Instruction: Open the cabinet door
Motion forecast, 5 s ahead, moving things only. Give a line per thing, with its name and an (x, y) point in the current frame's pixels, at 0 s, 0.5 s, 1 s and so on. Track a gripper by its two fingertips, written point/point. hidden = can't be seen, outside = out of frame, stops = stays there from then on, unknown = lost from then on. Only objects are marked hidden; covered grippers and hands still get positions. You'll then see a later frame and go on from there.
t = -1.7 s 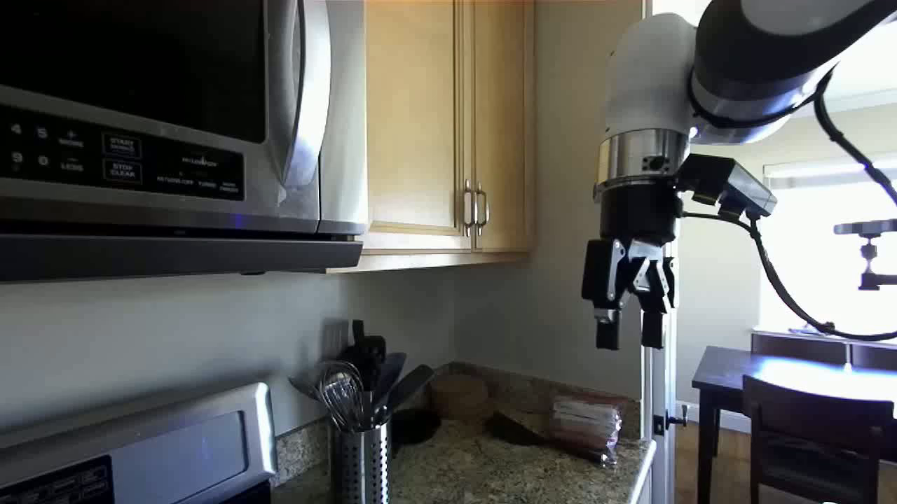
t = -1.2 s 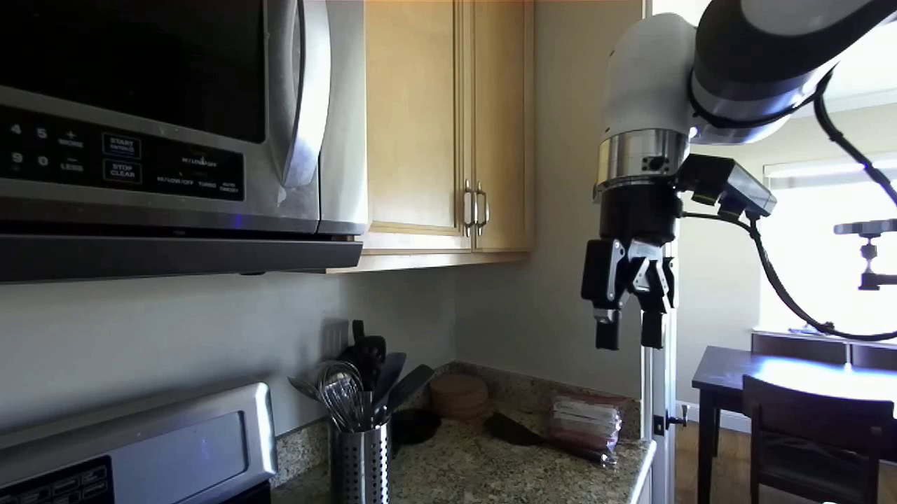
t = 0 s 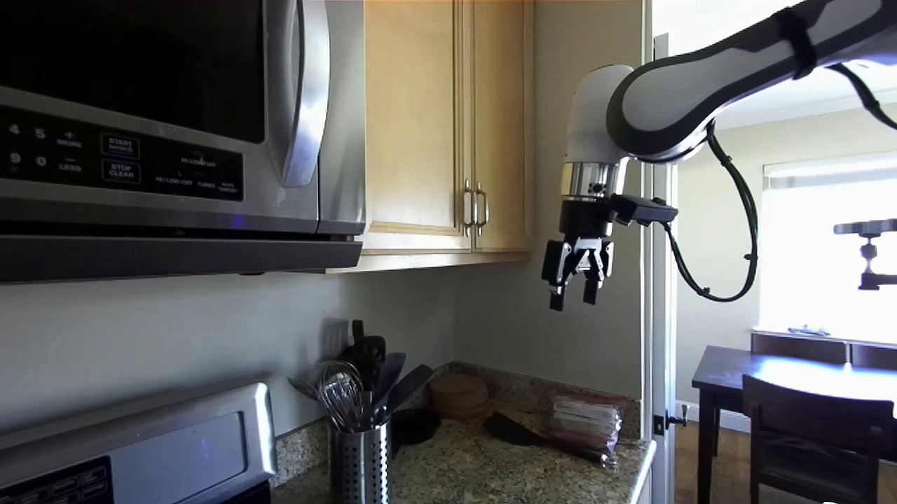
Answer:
gripper: (587, 303)/(557, 309) (578, 302)/(547, 308) (571, 304)/(537, 309) (550, 299)/(515, 301) (534, 288)/(501, 290) (533, 285)/(500, 287) (533, 260)/(504, 257) (520, 234)/(493, 225) (505, 210)/(480, 199) (492, 203)/(478, 198) (485, 206)/(481, 205)

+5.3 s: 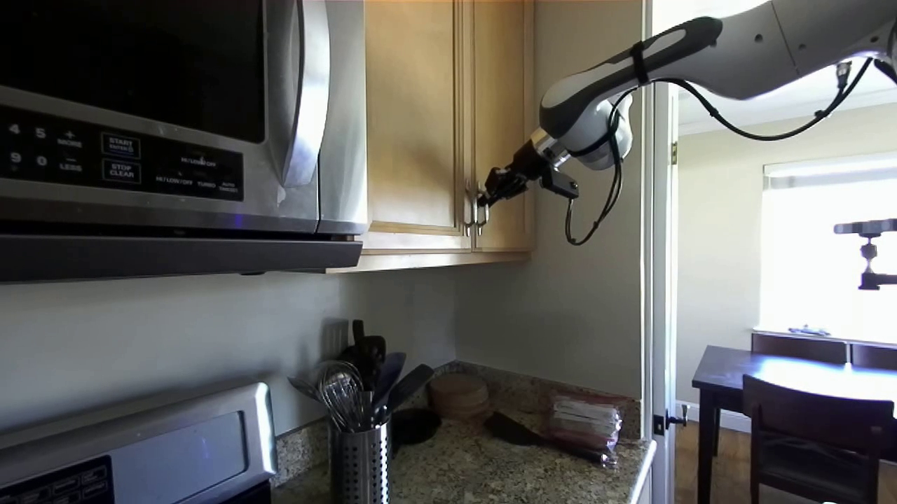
light wooden cabinet door: (500, 125) (501, 125) (505, 125) (508, 125) (513, 125) (524, 125) (535, 125) (560, 125) (572, 125) stops
gripper: (485, 206)/(481, 205) (487, 207)/(483, 206) (492, 207)/(488, 206) (500, 206)/(495, 205) (514, 206)/(509, 205) (534, 206)/(529, 204) (554, 206)/(549, 204) (611, 209)/(601, 206) (637, 213)/(613, 207) (653, 214)/(624, 218) (652, 213)/(623, 218)

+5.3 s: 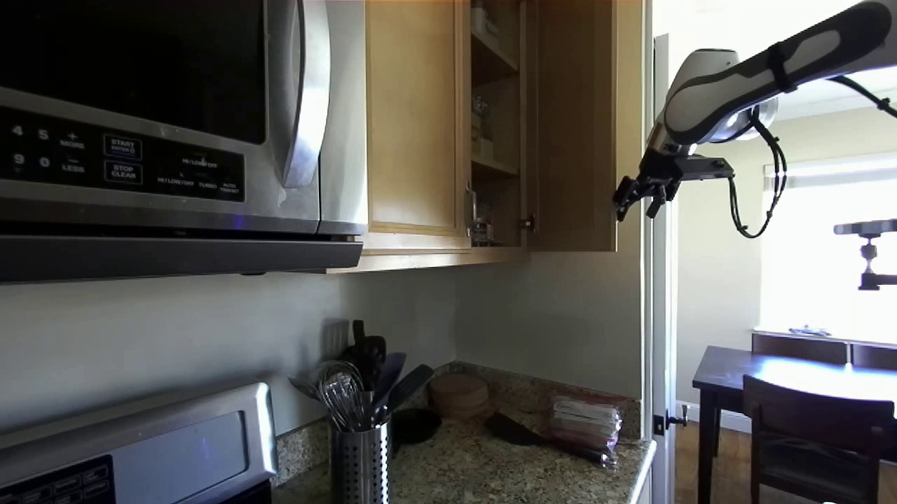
light wooden cabinet door: (573, 125) (570, 125) (570, 125) (574, 125) (579, 125) (582, 125) (583, 125) (583, 125) (587, 125) (591, 125) (594, 125)
gripper: (648, 216)/(620, 219) (642, 224)/(612, 221) (643, 228)/(613, 222) (647, 222)/(617, 216) (692, 205)/(663, 197) (682, 195)/(664, 187) (639, 200)/(632, 197) (611, 191)/(610, 191) (610, 198)/(608, 198) (622, 208)/(620, 208) (610, 225)/(608, 225)

